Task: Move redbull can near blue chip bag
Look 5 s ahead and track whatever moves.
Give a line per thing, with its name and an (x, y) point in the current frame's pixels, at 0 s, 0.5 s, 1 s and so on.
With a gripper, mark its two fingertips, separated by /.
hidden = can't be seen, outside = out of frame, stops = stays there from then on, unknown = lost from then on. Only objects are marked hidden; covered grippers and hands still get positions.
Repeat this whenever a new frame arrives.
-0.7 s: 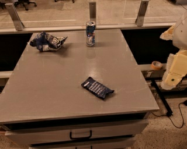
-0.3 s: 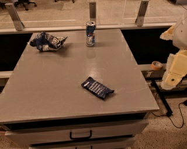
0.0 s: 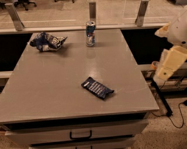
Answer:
Red Bull can: (91, 34) (91, 34) (91, 34) (91, 34) (91, 34) (91, 34) (91, 34) (91, 33) (89, 30) (84, 27) (72, 26)
robot gripper with yellow fingers: (157, 81)/(156, 33) (132, 61)/(140, 25) (122, 53)/(134, 21) (115, 50)/(129, 20) (102, 45)/(118, 21) (93, 43)/(110, 22) (88, 39)/(103, 23) (85, 35)/(95, 25) (83, 31)/(88, 23) (77, 27)/(82, 19) (65, 26)/(71, 18)

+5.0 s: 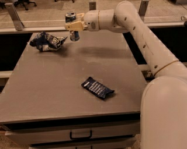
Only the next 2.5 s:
Red Bull can: (72, 26) (65, 32) (64, 36) (64, 40) stops
robot gripper with yellow fingers: (65, 26)/(71, 18) (58, 32)/(63, 22) (56, 38)/(61, 24) (56, 46)/(62, 25) (65, 46)/(74, 23) (74, 43)/(85, 21)

